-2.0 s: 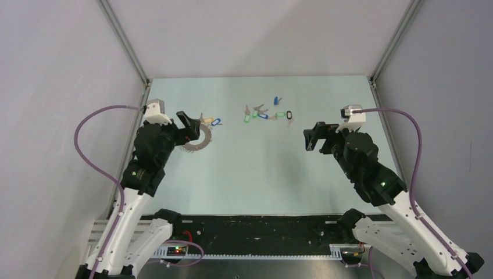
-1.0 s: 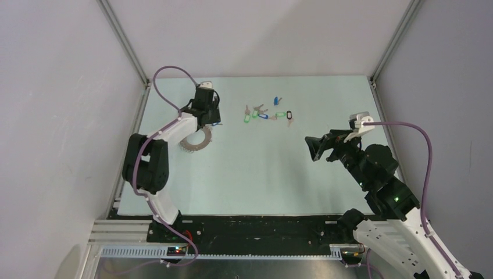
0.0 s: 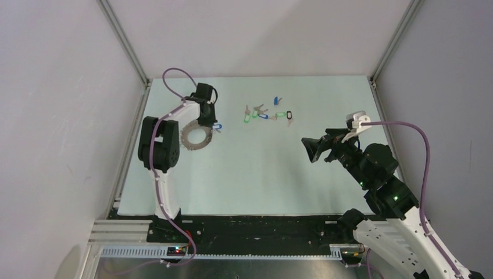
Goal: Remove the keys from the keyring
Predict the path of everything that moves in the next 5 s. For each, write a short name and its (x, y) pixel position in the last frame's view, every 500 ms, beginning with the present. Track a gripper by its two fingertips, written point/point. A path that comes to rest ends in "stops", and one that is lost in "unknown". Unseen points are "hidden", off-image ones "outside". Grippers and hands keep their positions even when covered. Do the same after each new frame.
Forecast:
large flat metal keyring disc: (196, 135) (221, 136) (243, 145) (247, 150) (244, 168) (247, 171) (247, 172) (246, 173) (249, 169) (252, 166) (254, 163)
key with blue tag: (217, 127) (224, 127) (233, 136) (235, 150) (238, 179) (235, 193) (239, 192) (241, 191) (242, 188) (243, 185) (243, 182)
key with yellow tag: hidden hidden hidden (242, 150) (242, 174) (242, 176) (241, 176) (240, 176) (247, 176) (254, 176) (260, 176)
robot's left gripper: (212, 125)/(212, 125) (225, 116)/(225, 116) (238, 126)/(238, 126) (238, 128)/(238, 128) (235, 124)/(235, 124) (224, 135)/(235, 139) (215, 165)/(232, 165) (213, 165)/(228, 163) (215, 164)/(230, 163) (220, 169)/(235, 168) (234, 155)/(249, 157)
robot's right gripper: (302, 138)/(325, 129) (294, 138)/(314, 128) (265, 160)/(278, 141) (250, 153)/(265, 132) (244, 152)/(257, 130) (252, 157)/(266, 142) (261, 174)/(276, 169) (255, 171)/(267, 169) (264, 163)/(264, 163) (266, 151)/(266, 151) (264, 152)/(264, 152)

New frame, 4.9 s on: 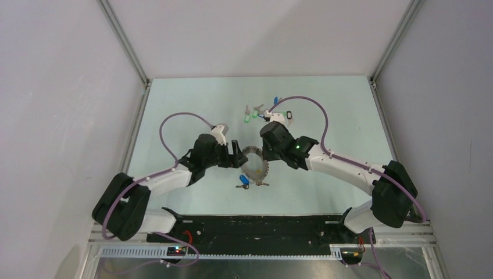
large flat metal keyring disc: (254, 163) (253, 162) (251, 159) (257, 148) (262, 137) (267, 129) (268, 128) (268, 128) (268, 128) (268, 131) (248, 155)
key with blue tag: (243, 182) (243, 181) (243, 180) (249, 172) (255, 164) (261, 154) (257, 155) (259, 152) (257, 153) (251, 151) (240, 145)
key with yellow tag: (260, 176) (257, 178) (255, 179) (258, 173) (260, 167) (265, 158) (264, 156) (267, 155) (267, 160) (265, 160) (251, 162)
robot's left gripper: (232, 157)/(247, 159) (244, 159)/(247, 159) (240, 154)/(244, 155) (236, 147)/(241, 148) (218, 140)/(234, 146) (233, 142)/(245, 153) (248, 150)/(256, 163) (256, 148)/(262, 157) (262, 151)/(262, 151) (255, 151)/(255, 151) (247, 146)/(247, 146)
robot's right gripper: (264, 152)/(264, 152) (264, 151)/(264, 151) (258, 155)/(277, 150) (256, 156)/(256, 156) (269, 143)/(269, 142) (276, 136)/(277, 135) (278, 134)/(278, 134) (277, 135)/(277, 135) (276, 135)/(277, 135) (279, 137)/(284, 134) (281, 146)/(290, 140)

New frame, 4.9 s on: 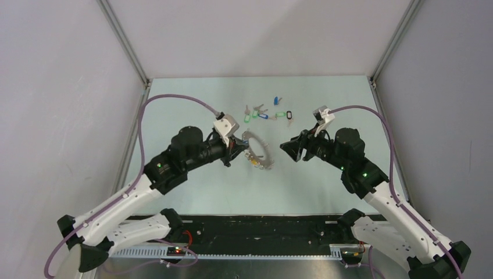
large flat metal keyring disc: (257, 150) (242, 152) (236, 147) hidden hidden (244, 164) (246, 163) (245, 162) (242, 161) (246, 164) (248, 165)
key with yellow tag: (256, 162) hidden hidden hidden hidden (245, 155) (242, 154) (242, 154) (243, 154) (246, 154) (251, 154)
robot's left gripper: (248, 145)/(248, 145) (234, 153)/(234, 153) (232, 133)/(232, 133) (236, 142)/(236, 142) (238, 142)/(238, 142) (240, 145)/(240, 145) (241, 145)/(241, 145) stops
robot's right gripper: (281, 145)/(290, 139) (275, 151)/(284, 143) (265, 165)/(272, 153) (263, 154)/(268, 145) (252, 159)/(255, 149) (245, 154)/(248, 145) (243, 151)/(244, 148) (241, 153)/(242, 148) (240, 151)/(240, 151) (244, 152)/(244, 152) (247, 149)/(247, 149)

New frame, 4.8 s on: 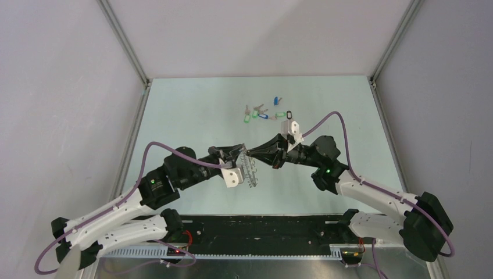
large flat metal keyring disc: (248, 166) (247, 164) (246, 163) (247, 163) (248, 161) (251, 162) (255, 163) (261, 161) (268, 158) (268, 175) (260, 186)
key with blue tag: (239, 149) (240, 149) (241, 149) (240, 146) (240, 145) (243, 146) (247, 147) (252, 147) hidden hidden hidden
key with yellow tag: (250, 153) (252, 154) (253, 153) (252, 151) (253, 149) (255, 150) (258, 150) (263, 150) (271, 148) hidden hidden
robot's left gripper: (243, 147)/(243, 147) (244, 148)/(244, 148) (244, 148)/(244, 148) (243, 146)/(243, 146) (244, 144)/(244, 144) (245, 146)/(245, 146) (250, 148)/(250, 148) (257, 149)/(257, 149) (263, 149)/(263, 149) (255, 174)/(255, 174) (253, 172)/(253, 172)
robot's right gripper: (247, 152)/(247, 152) (248, 146)/(248, 146) (249, 142)/(249, 142) (248, 138)/(248, 138) (250, 136)/(250, 136) (250, 137)/(250, 137) (254, 136)/(254, 136) (261, 136)/(261, 136) (270, 138)/(270, 138) (292, 112)/(292, 112) (293, 117)/(300, 119)

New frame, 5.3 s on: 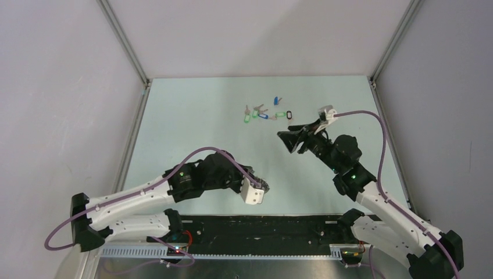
large flat metal keyring disc: (256, 182) (257, 178) (249, 177) (249, 175) (253, 177) (257, 179) (259, 180) (253, 179) (258, 181) (259, 177) (255, 171)
robot's left gripper: (251, 169)/(251, 169) (250, 166)/(250, 166) (249, 165)/(249, 165) (248, 165)/(248, 165) (248, 164)/(248, 164) (250, 163)/(250, 163) (251, 164)/(251, 164) (254, 168)/(254, 168) (255, 165)/(255, 165) (254, 161)/(254, 161) (255, 156)/(255, 156)
robot's right gripper: (278, 132)/(288, 127) (261, 161)/(267, 147) (253, 171)/(255, 158) (249, 169)/(249, 169) (252, 169)/(252, 169) (255, 166)/(255, 166) (256, 168)/(256, 168) (254, 170)/(254, 170) (257, 167)/(257, 167) (260, 163)/(260, 163) (259, 163)/(259, 163)

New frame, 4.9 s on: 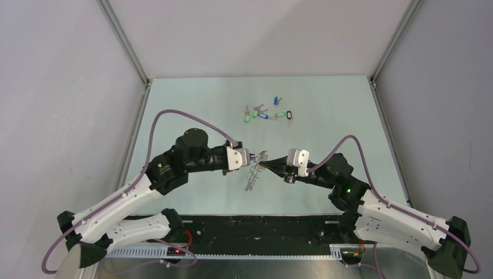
large flat metal keyring disc: (256, 170) (253, 173) (254, 172) (255, 172) (250, 173) (247, 175) (247, 177) (248, 179) (248, 182) stops
key with yellow tag: (261, 166) (263, 170) (259, 167) (254, 164) (252, 166) (258, 169) (261, 172) (260, 174) stops
robot's right gripper: (259, 163)/(259, 163) (258, 163)/(258, 163) (255, 160)/(255, 160) (262, 154)/(262, 154) (257, 162)/(261, 150) (253, 161)/(254, 160) (258, 162)/(258, 162) (255, 168)/(255, 168) (252, 170)/(252, 170) (250, 169)/(250, 169) (247, 167)/(247, 167)

